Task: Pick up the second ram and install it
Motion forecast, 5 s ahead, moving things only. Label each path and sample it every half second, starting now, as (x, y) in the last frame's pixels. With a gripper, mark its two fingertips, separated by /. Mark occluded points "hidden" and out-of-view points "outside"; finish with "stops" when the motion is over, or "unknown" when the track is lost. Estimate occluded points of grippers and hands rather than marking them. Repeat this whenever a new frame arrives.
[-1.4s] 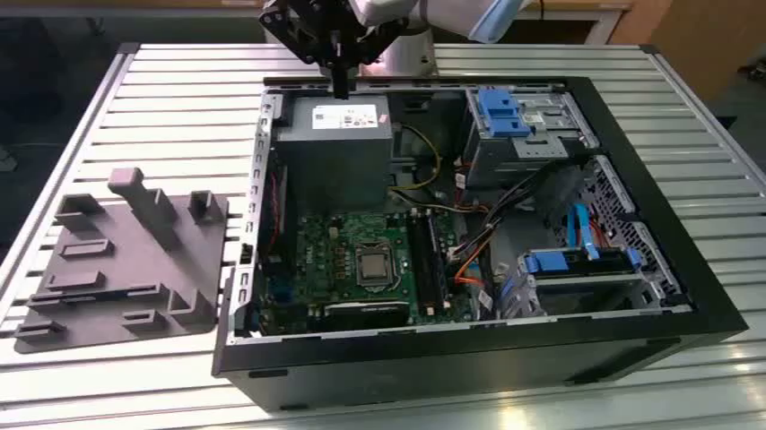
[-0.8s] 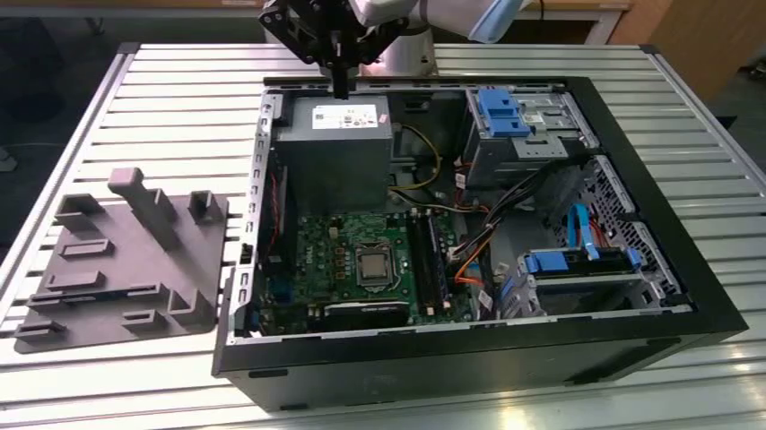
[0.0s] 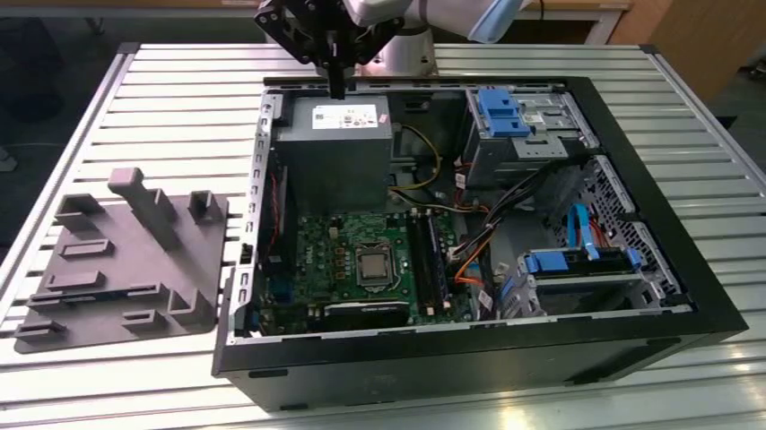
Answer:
gripper: (340, 98)/(340, 98) (337, 98)/(336, 98) (332, 98)/(331, 98) (327, 98)/(327, 98) (322, 98)/(322, 98) (318, 99)/(317, 99) (313, 99)/(312, 99) (308, 99)/(307, 99) (303, 99)/(302, 99) (298, 99)/(298, 99) (293, 99)/(292, 99)

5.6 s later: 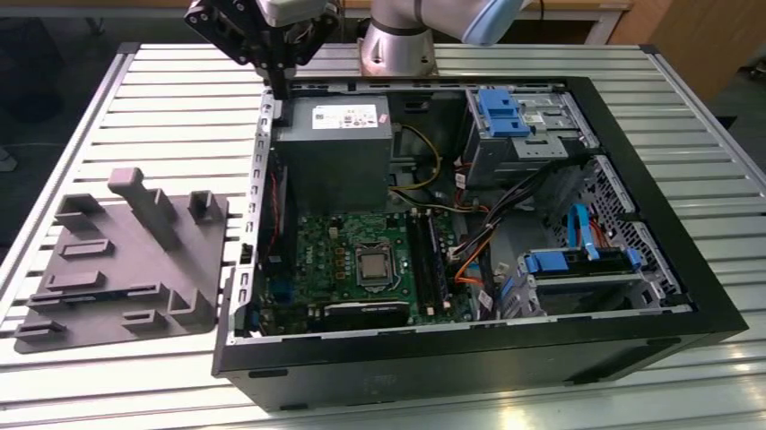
gripper: (286, 99)/(285, 99) (280, 100)/(280, 100) (275, 100)/(275, 100) (270, 100)/(269, 100) (264, 100)/(263, 100) (258, 100)/(258, 100) (253, 100)/(252, 100) (247, 100)/(247, 100) (242, 101)/(241, 101) (237, 101)/(237, 101) (234, 101)/(234, 101)

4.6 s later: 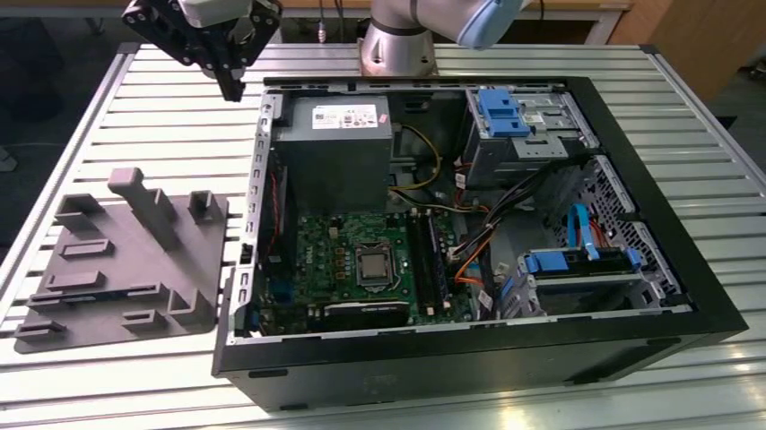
gripper: (237, 101)/(236, 101) (234, 101)/(233, 101) (231, 101)/(230, 101) (228, 101)/(227, 101) (224, 101)/(224, 101) (222, 102)/(222, 102) (220, 102)/(220, 102) (218, 102)/(218, 102) stops

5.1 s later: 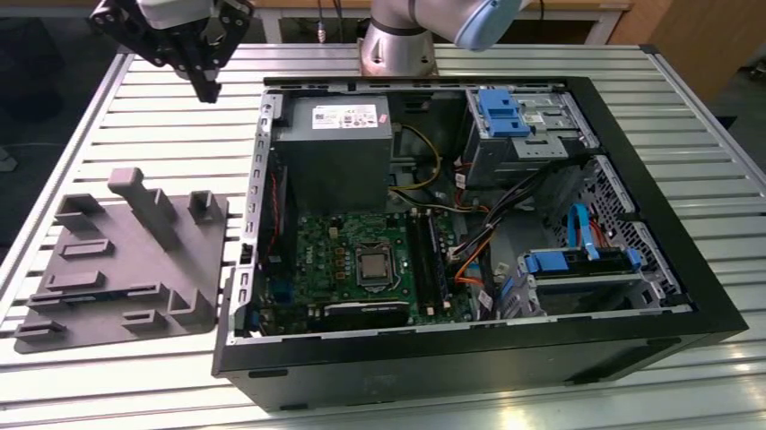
gripper: (212, 102)/(211, 102) (210, 102)/(209, 102) (207, 102)/(206, 102) (204, 103)/(204, 103) (202, 103)/(201, 103) (199, 103)/(198, 103) (196, 103)/(195, 103) (192, 104)/(192, 104) (188, 105)/(188, 105) (185, 105)/(184, 105) (182, 106)/(181, 106)

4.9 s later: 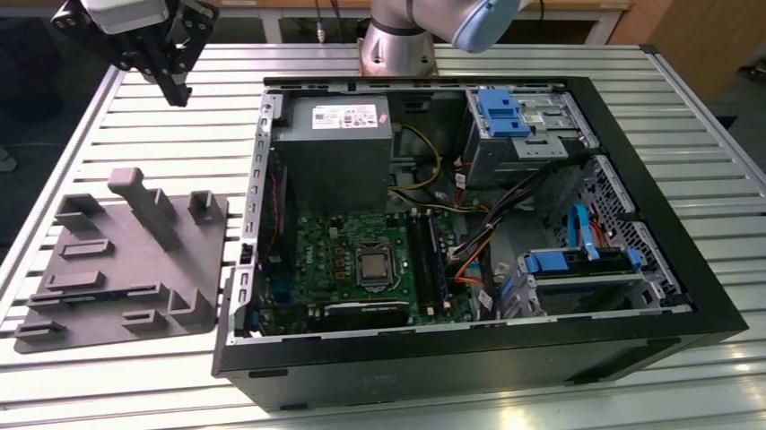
gripper: (182, 106)/(182, 106) (180, 106)/(179, 106) (177, 106)/(176, 106) (175, 106)/(174, 106) (173, 106)/(172, 106) (170, 106)/(169, 106) (167, 107)/(167, 107) (165, 107)/(164, 107) (162, 108)/(162, 108) (161, 111)/(160, 111) (160, 116)/(159, 116)

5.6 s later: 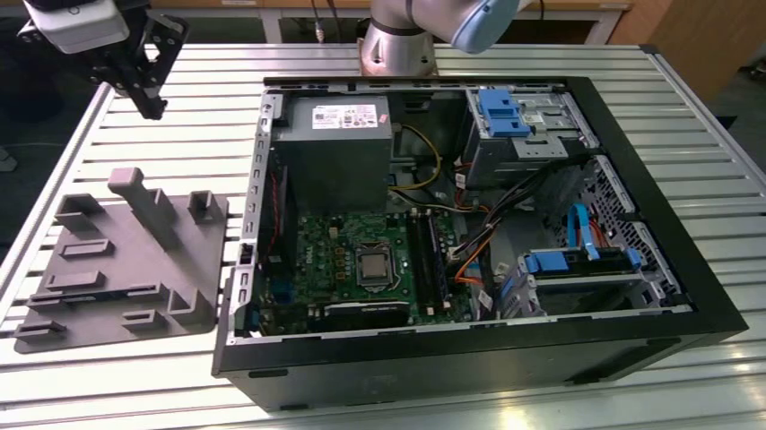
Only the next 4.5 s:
gripper: (157, 119)/(157, 119) (153, 121)/(152, 121) (147, 121)/(147, 121) (142, 122)/(141, 122) (135, 122)/(135, 122) (129, 123)/(128, 123) (123, 123)/(122, 123) (116, 123)/(116, 123) (111, 124)/(110, 124) (106, 124)/(105, 124)

